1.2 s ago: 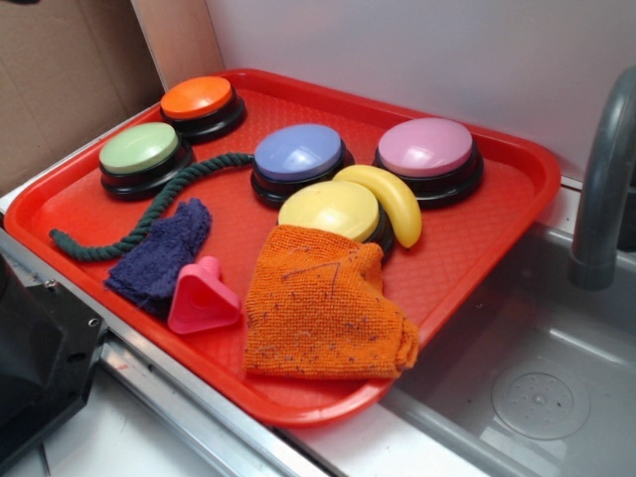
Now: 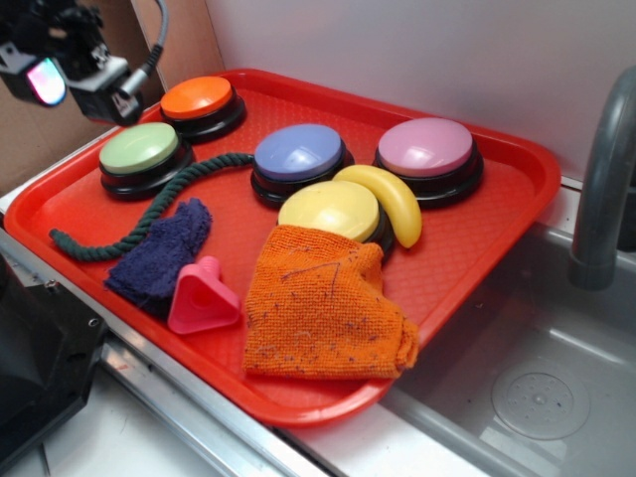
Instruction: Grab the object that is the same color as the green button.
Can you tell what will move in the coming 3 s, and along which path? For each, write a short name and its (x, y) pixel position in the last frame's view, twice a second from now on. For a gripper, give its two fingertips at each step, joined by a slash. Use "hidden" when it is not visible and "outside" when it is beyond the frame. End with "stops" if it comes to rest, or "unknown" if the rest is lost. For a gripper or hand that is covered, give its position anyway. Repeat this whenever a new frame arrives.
dark green rope: (153, 211) (153, 211) (153, 211) (150, 212) (145, 208) (151, 178) (179, 114)
robot's right gripper: (58, 102)/(118, 117) (104, 168)/(168, 173) (123, 210)/(185, 206) (138, 222)/(187, 217) (151, 225)/(176, 221) (143, 180)/(163, 181) (186, 35)/(206, 38)

